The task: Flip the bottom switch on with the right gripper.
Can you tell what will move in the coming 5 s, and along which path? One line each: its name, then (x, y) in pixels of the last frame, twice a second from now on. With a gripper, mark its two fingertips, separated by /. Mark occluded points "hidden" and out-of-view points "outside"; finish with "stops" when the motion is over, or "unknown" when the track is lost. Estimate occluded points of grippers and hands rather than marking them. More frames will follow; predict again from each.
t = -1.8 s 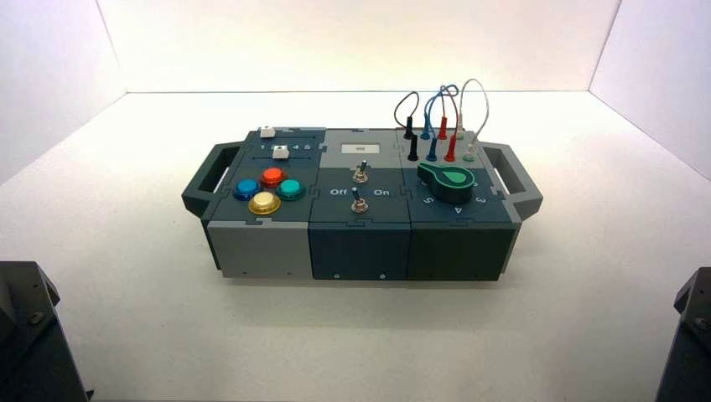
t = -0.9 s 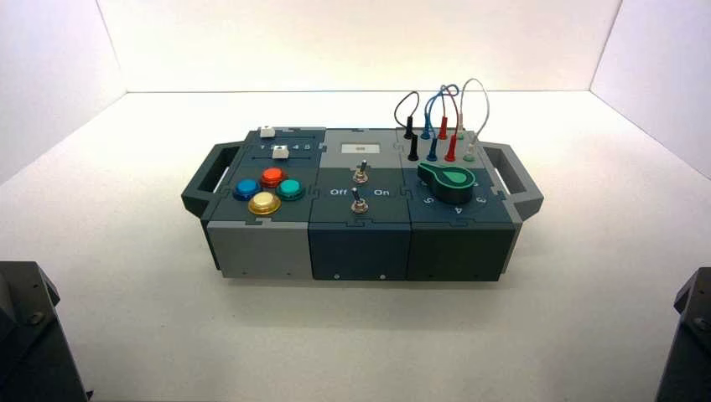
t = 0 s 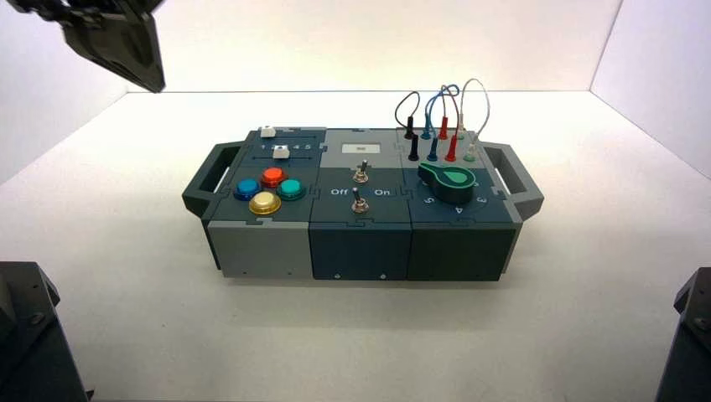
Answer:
left gripper: (157, 93)/(164, 88) (194, 143)/(201, 139) (207, 160)/(213, 156) (219, 178)/(224, 173) (221, 176)/(227, 172) stops
right gripper: outside outside outside (448, 24)/(444, 17) (423, 55)/(419, 48) (401, 81)/(397, 75) (392, 78)/(388, 71) (388, 83)/(383, 77) (386, 92)/(381, 85) (387, 110)/(382, 104) (348, 145)/(343, 139)

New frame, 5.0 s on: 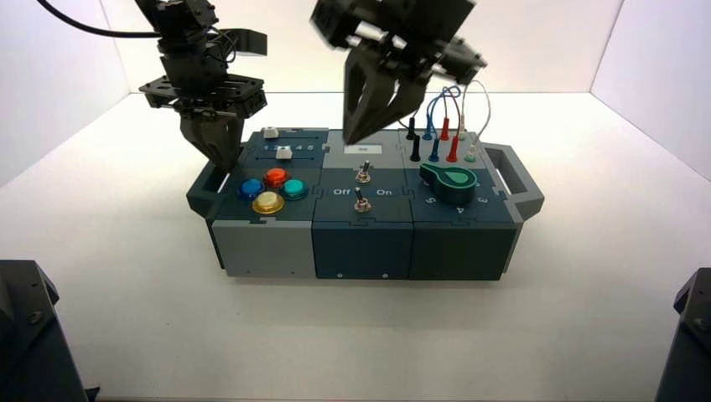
right gripper: (348, 145)/(343, 139) (345, 168)/(340, 162) (342, 186)/(338, 181) (342, 189)/(338, 183) (341, 188)/(337, 183) (340, 188)/(336, 183) (342, 189)/(338, 184) (347, 193)/(343, 189) (352, 202)/(347, 197) (352, 205)/(347, 201) (339, 192)/(334, 189)

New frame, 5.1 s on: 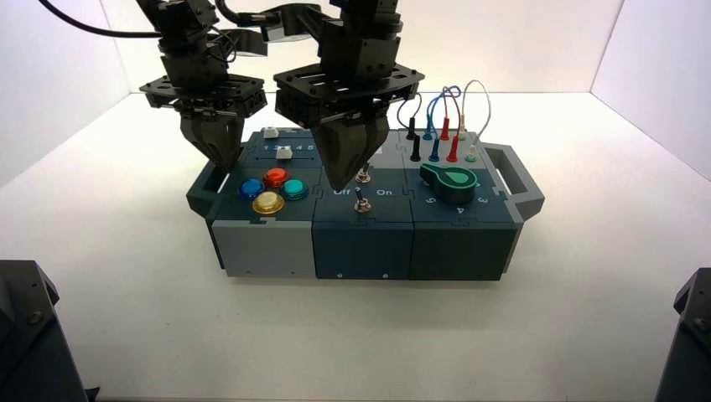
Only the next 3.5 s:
right gripper: (339, 192)/(334, 189) (344, 195)/(340, 191) (347, 199)/(343, 196) (350, 197)/(346, 193) (351, 197)/(347, 192) (346, 177)/(341, 172) (340, 152)/(335, 148) (336, 132)/(330, 128)

